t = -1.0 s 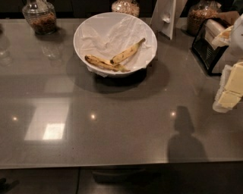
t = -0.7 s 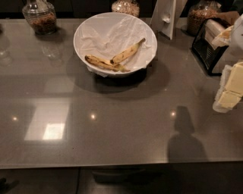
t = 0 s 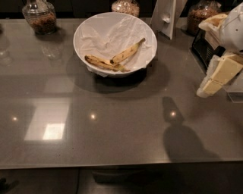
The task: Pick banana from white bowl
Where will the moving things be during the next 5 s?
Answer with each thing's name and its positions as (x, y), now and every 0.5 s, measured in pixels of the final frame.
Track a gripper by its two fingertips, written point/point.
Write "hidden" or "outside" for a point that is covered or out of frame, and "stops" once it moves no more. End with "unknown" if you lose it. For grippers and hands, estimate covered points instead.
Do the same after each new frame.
robot gripper: (200, 94)/(199, 26) (180, 70)/(182, 7) (172, 62)/(174, 0) (164, 60)/(162, 0) (154, 56)/(147, 1) (143, 51)/(129, 2) (131, 46)/(118, 18) (131, 53)/(117, 32) (133, 61)/(118, 44) (133, 62)/(120, 47) (131, 63)/(120, 47)

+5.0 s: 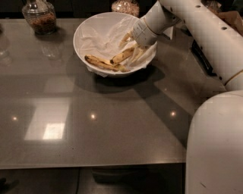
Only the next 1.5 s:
spotted yellow banana: (127, 53) (127, 53) (125, 51) (122, 48)
robot gripper: (131, 63)/(120, 47) (129, 61)/(120, 49) (128, 58)/(121, 46) (128, 54)/(122, 42)

